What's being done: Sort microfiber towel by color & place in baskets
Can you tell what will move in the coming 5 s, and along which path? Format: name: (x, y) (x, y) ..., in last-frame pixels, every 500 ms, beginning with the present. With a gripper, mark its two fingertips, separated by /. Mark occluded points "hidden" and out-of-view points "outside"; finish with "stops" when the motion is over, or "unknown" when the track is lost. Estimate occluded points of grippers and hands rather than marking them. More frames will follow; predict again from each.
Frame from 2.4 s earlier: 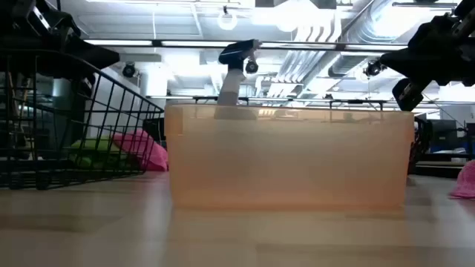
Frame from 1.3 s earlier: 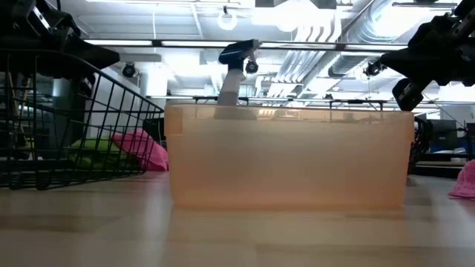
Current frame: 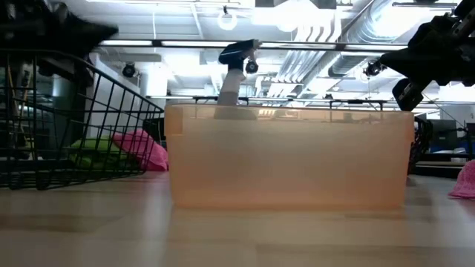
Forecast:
pink towel: (145, 151) (145, 151) (145, 151) (145, 151) (145, 150) (149, 141) (180, 105) (252, 51) (321, 50) (334, 105) (324, 101)
spray bottle with blue nozzle: (235, 113) (235, 113) (235, 113) (235, 113) (235, 113) (235, 113) (235, 113) (235, 113) (235, 113) (251, 112) (267, 111)
robot's left gripper: (119, 28)/(119, 28) (153, 14)/(153, 14) (144, 99)/(144, 99) (131, 114)/(137, 112) (134, 129)/(148, 126) (140, 143)/(149, 142) (183, 59)/(183, 59) (245, 7)/(245, 7) (308, 1)/(308, 1) (328, 75)/(329, 73) (312, 67)/(319, 54)

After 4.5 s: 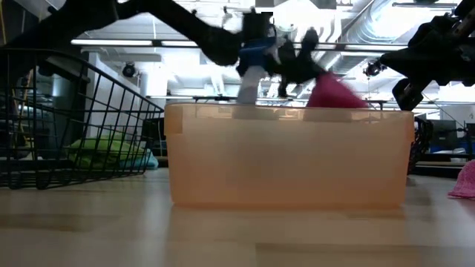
pink towel: (334, 105) (324, 101) (326, 106) (327, 108) (322, 121) (321, 124) (321, 124) (321, 124) (321, 124) (321, 124) hidden
spray bottle with blue nozzle: (251, 112) (267, 111) (267, 111) (265, 110) (262, 110) stops
robot's left gripper: (328, 75)/(329, 73) (312, 67)/(319, 54) (322, 73)/(331, 60) (324, 68)/(334, 65) (307, 74)/(313, 74) (295, 57)/(303, 52) (260, 6)/outside (250, 6)/outside (205, 1)/outside outside (195, 10)/outside
robot's right gripper: (382, 60)/(382, 60) (382, 60)/(382, 60) (382, 60)/(382, 60) (382, 60)/(382, 60) (382, 60)/(382, 60) (382, 60)/(382, 60) (382, 61)/(382, 61) (375, 31)/(375, 31) (342, 19)/(342, 19) (304, 93)/(304, 93) (343, 132)/(343, 132)

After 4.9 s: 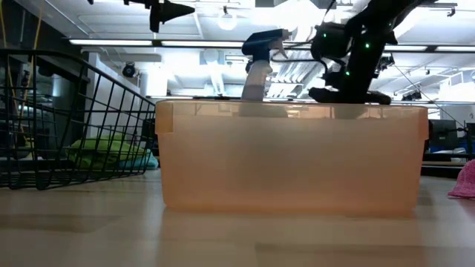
pink towel: (469, 181) (469, 181) (469, 181) (469, 181) (469, 181) (471, 182) (429, 135) (345, 46) (367, 93) hidden hidden
robot's left gripper: (195, 9)/outside (193, 14)/outside (192, 16)/outside (192, 16)/outside (192, 18)/(197, 2) (192, 19)/(197, 3) (190, 18)/(196, 3) stops
robot's right gripper: (337, 131)/(337, 131) (346, 115)/(346, 115) (392, 8)/(392, 14) outside outside outside outside outside (341, 31)/(341, 31) (342, 26)/(342, 26) (351, 96)/(351, 96)

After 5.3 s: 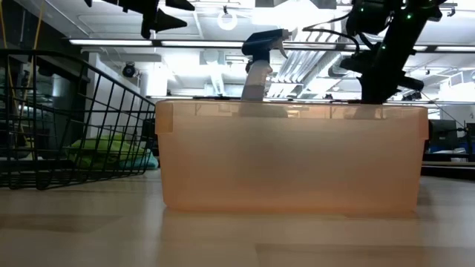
green towel: (105, 153) (105, 153) (105, 153) (104, 153) (115, 139) (152, 82) (222, 22) (289, 30) (285, 65) (278, 110) (284, 144)
robot's left gripper: (187, 23)/(194, 9) (185, 46)/(195, 33) (134, 118)/(149, 117) (110, 132)/(125, 135) (111, 141)/(114, 141) (152, 36)/(152, 36) outside outside outside (267, 37)/(268, 22) (248, 22)/outside
robot's right gripper: (361, 113)/(364, 114) (343, 80)/(366, 89) (324, 55)/(345, 71) (326, 57)/(347, 73) (326, 58)/(347, 73) (320, 52)/(340, 68) (312, 39)/(327, 58) (310, 14)/(317, 41) outside/(328, 11) outside outside

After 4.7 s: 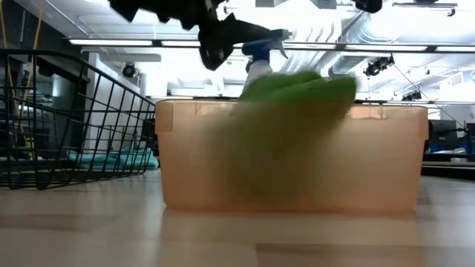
green towel: (282, 133) (286, 151) stops
teal towel: hidden hidden hidden hidden hidden (209, 7) (96, 30) (75, 70) (79, 104) (75, 124) (72, 143)
robot's left gripper: (269, 35)/(268, 1) (150, 34)/outside outside outside outside outside outside outside (79, 51)/(79, 51) (72, 62)/(73, 54) outside
robot's right gripper: outside outside outside/(333, 7) outside/(333, 8) outside/(334, 11) outside/(332, 14) stops

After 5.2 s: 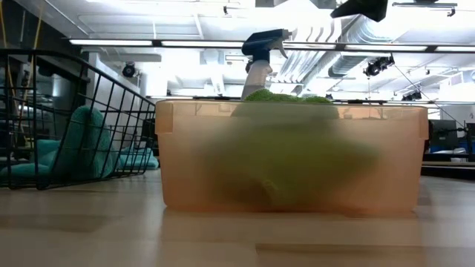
green towel: (286, 151) (286, 151) (286, 151) (286, 151) (287, 151) (290, 157) (292, 164) stops
green towel: hidden hidden hidden hidden (269, 50) (283, 89) (302, 126) stops
robot's left gripper: outside outside outside outside outside (271, 57)/(271, 57) (272, 143)/(273, 142) (270, 93)/(277, 70) (205, 43)/(210, 27) (129, 104)/(146, 105) (125, 140)/(144, 142)
robot's right gripper: outside/(332, 16) outside/(335, 20) outside/(335, 20) outside/(334, 23) outside/(334, 23) outside/(334, 24) outside/(334, 25) outside/(337, 20) outside/(342, 13) outside/(338, 19) outside/(337, 21)

